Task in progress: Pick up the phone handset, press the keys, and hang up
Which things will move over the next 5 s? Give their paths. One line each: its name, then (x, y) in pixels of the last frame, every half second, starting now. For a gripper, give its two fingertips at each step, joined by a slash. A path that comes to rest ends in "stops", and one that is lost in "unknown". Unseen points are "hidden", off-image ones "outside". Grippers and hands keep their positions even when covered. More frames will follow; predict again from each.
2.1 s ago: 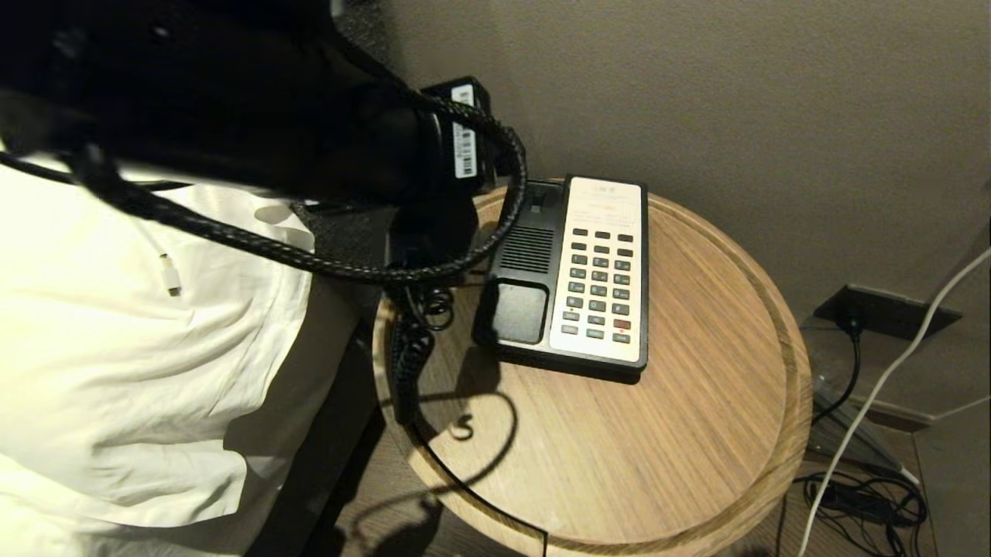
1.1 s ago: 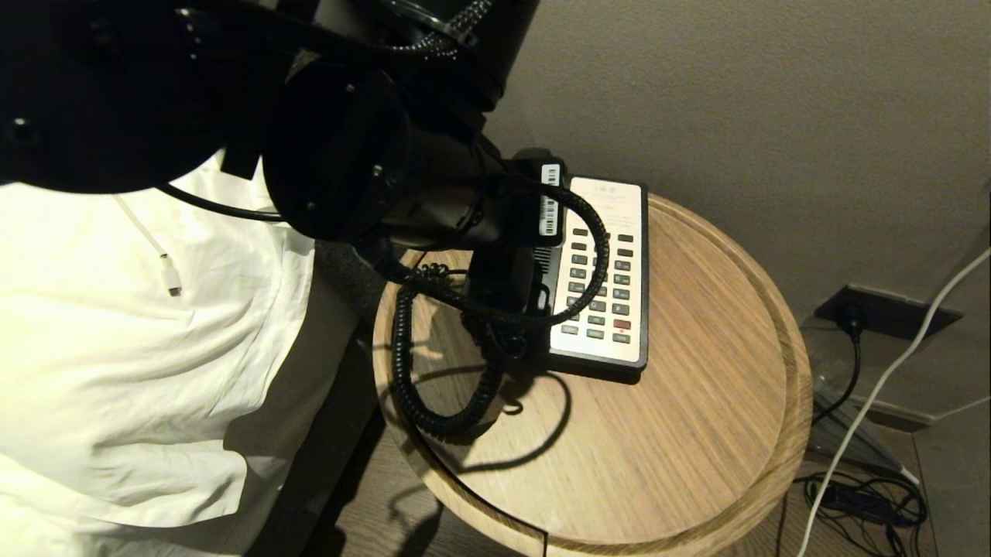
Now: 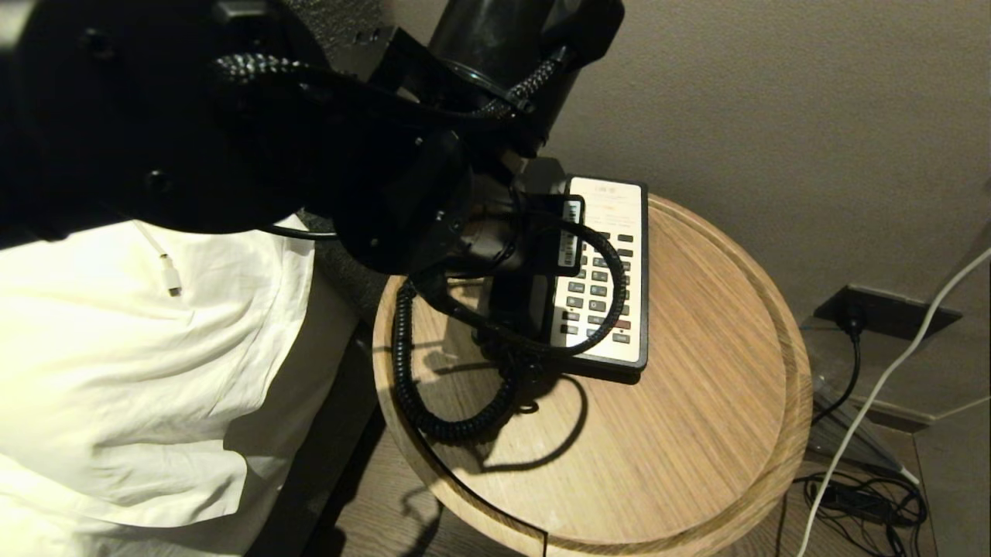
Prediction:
robot's left gripper: (508, 240)/(551, 243) (511, 248)/(553, 251) (513, 252)/(555, 255) (512, 260)/(554, 265) (499, 251)/(583, 259) (481, 232)/(587, 237) (454, 221)/(569, 222) (397, 212)/(470, 210) (353, 210)/(358, 210) (495, 264)/(500, 265) (562, 341)/(568, 342)
robot's right gripper: outside outside outside outside outside outside outside outside (988, 361)/(989, 361) outside outside

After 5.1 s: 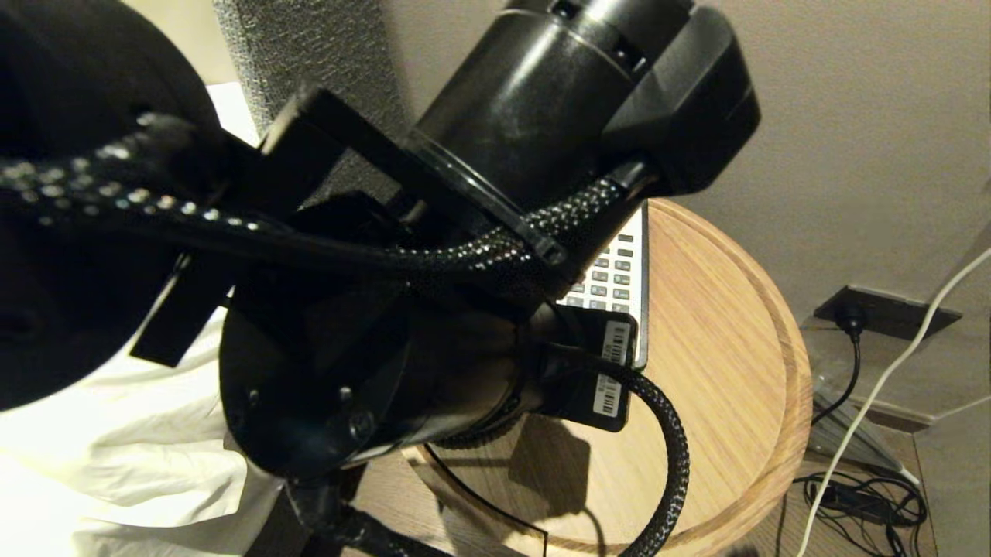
robot's left gripper: (560, 350)/(566, 351) (553, 362)/(558, 364) (537, 358)/(542, 359) (524, 349)/(528, 350) (530, 341)/(534, 342) (476, 356)/(481, 357) (287, 377)/(292, 378) (171, 337)/(175, 338) (140, 351)/(144, 351) (127, 358)/(131, 359) (129, 369)/(133, 369)
robot's right gripper: outside outside outside outside outside outside (807, 321)/(809, 321) (664, 318)/(666, 317) (622, 335)/(624, 335) stops

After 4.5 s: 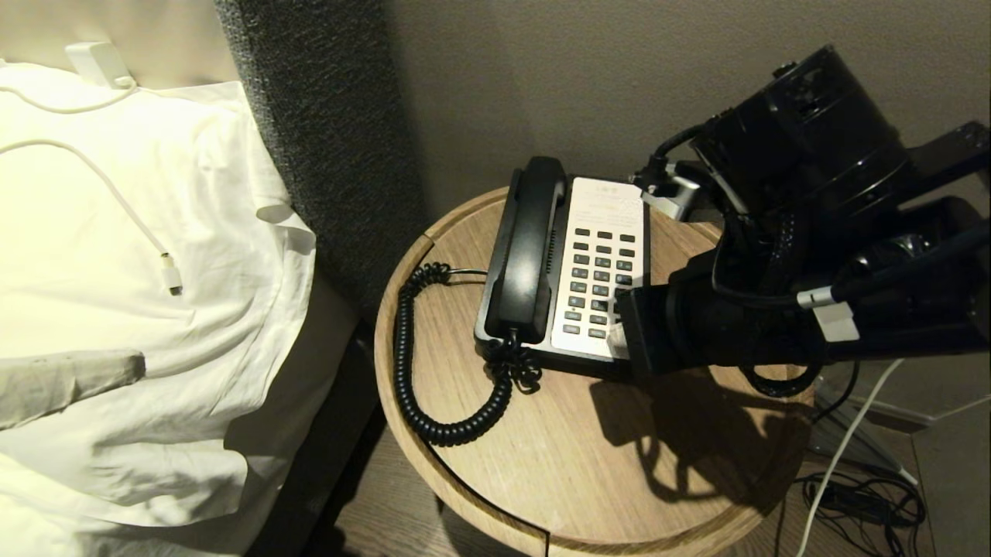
robot's left gripper: (127, 358)/(131, 359) (129, 369)/(132, 370) (124, 376)/(128, 376) (122, 405)/(125, 406) (121, 408)/(124, 409) (58, 388)/(62, 387) outside outside outside outside outside
robot's right gripper: (620, 333)/(622, 333) (625, 330)/(627, 329) (625, 330)/(628, 330) (638, 318)/(640, 318) (642, 313)/(644, 313) (702, 308)/(704, 308) outside outside outside outside outside

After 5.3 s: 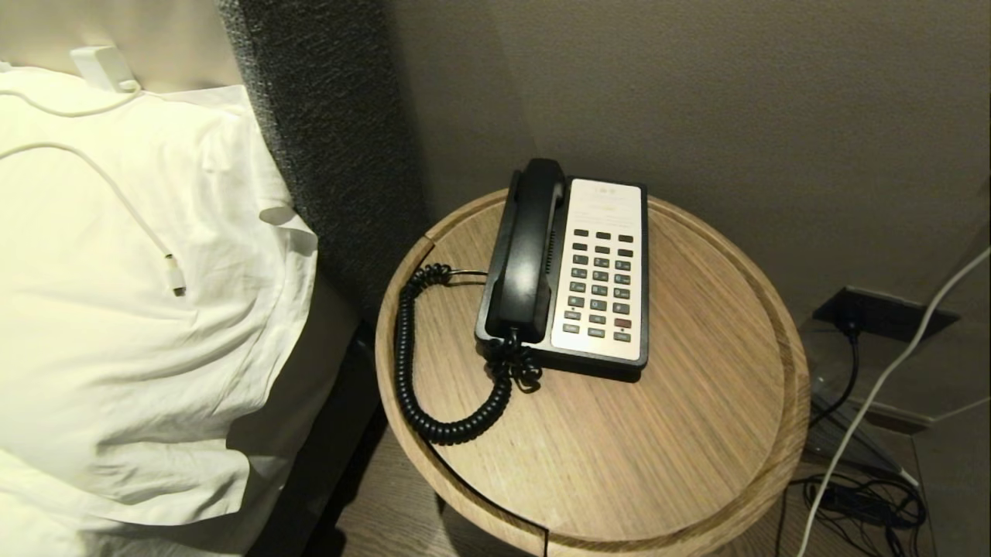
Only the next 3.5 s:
black phone handset: (528, 249) (528, 249) (528, 249) (528, 249) (525, 255) (522, 267) (520, 279) (517, 289)

